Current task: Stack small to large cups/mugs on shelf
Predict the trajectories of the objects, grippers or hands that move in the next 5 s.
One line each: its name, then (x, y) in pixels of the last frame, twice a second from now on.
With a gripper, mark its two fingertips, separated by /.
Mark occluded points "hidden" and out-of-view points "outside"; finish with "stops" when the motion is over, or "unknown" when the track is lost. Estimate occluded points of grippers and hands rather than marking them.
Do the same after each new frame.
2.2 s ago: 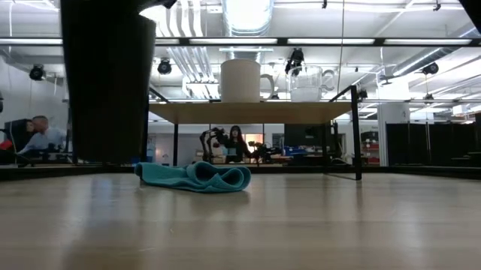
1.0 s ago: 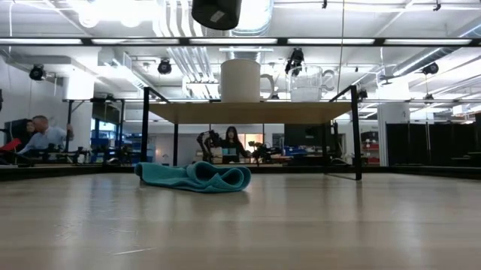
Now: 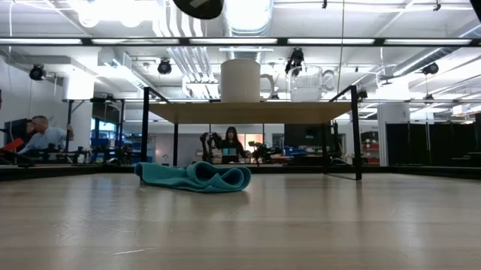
tall black cup: (199, 4) hidden hidden hidden hidden hidden hidden (216, 7) (220, 23) (237, 57) (244, 92)
robot's left gripper: outside outside outside outside outside outside outside outside outside (177, 10)/(177, 10) (176, 4)/(176, 4)
robot's right gripper: outside outside outside outside outside outside outside outside outside (241, 7)/(241, 7) (248, 49)/(248, 49)

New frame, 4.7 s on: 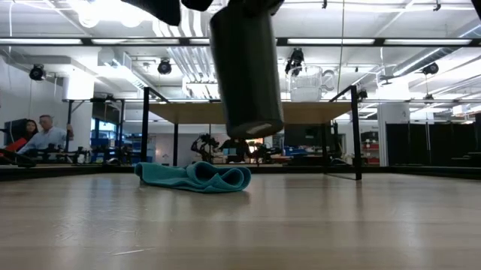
tall black cup: (247, 72) (243, 105) (229, 83) (225, 116) (207, 127) (195, 126) stops
robot's left gripper: (177, 20)/(177, 20) (163, 7)/(163, 7) (158, 7)/(158, 7) (156, 4)/(156, 4) outside (141, 12)/(141, 12) outside outside (186, 15)/(186, 15) (203, 15)/(198, 6) (208, 44)/(199, 31)
robot's right gripper: (239, 19)/(239, 19) (235, 54)/(235, 54) (214, 27)/(214, 27) (215, 67)/(215, 67) (181, 76)/(182, 79) (163, 52)/(167, 65) outside/(195, 9) outside outside outside outside

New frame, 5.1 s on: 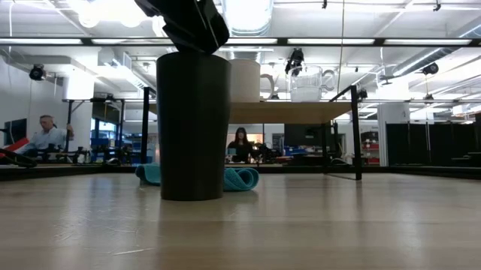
tall black cup: (193, 126) (191, 127) (191, 127) (180, 127) (168, 127) (163, 49) (186, 15) (183, 43) (186, 53) (187, 67) (189, 74)
robot's left gripper: (210, 48)/(201, 34) (214, 32)/(206, 17) (206, 42)/(200, 28) (201, 59)/(197, 47) (193, 80)/(190, 75) (156, 9)/(156, 9) outside (183, 18)/(183, 18) (187, 30)/(187, 30) (191, 46)/(191, 46) (193, 56)/(193, 56)

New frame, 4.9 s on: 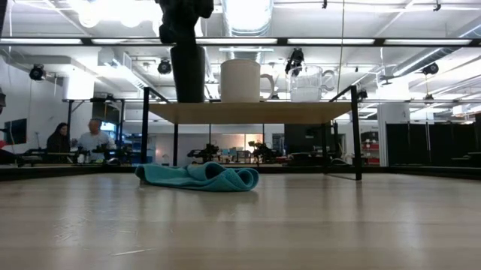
robot's left gripper: (193, 56)/(193, 56) (193, 56)/(193, 56) (197, 58)/(198, 56) (206, 30)/(207, 26) (229, 8)/(229, 3) (240, 37)/(240, 33) (245, 52)/(245, 49) (244, 53)/(245, 51) (256, 36)/(257, 32) (252, 52)/(255, 50) (242, 59)/(246, 60)

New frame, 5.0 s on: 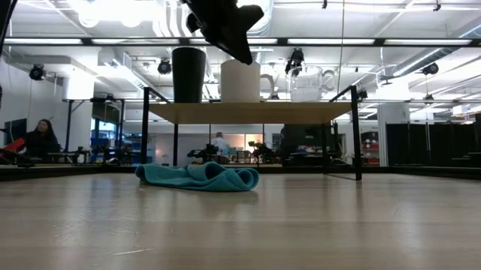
robot's left gripper: (242, 59)/(246, 60) (238, 61)/(242, 63) (236, 65)/(240, 67) (235, 67)/(239, 69) outside outside outside outside (89, 12)/(90, 6) (93, 31)/(95, 26) (107, 63)/(109, 59)

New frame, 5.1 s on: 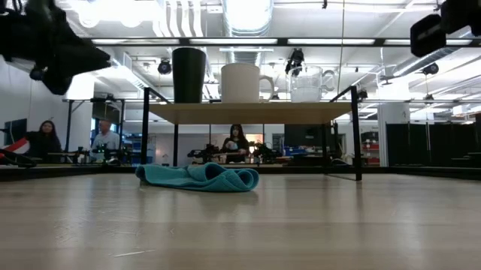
robot's left gripper: (110, 65)/(110, 60) (109, 70)/(107, 65) (113, 65)/(110, 61) (104, 69)/(98, 65) (103, 80)/(96, 76) (103, 79)/(97, 75) (103, 68)/(96, 64) (102, 62)/(96, 58) stops

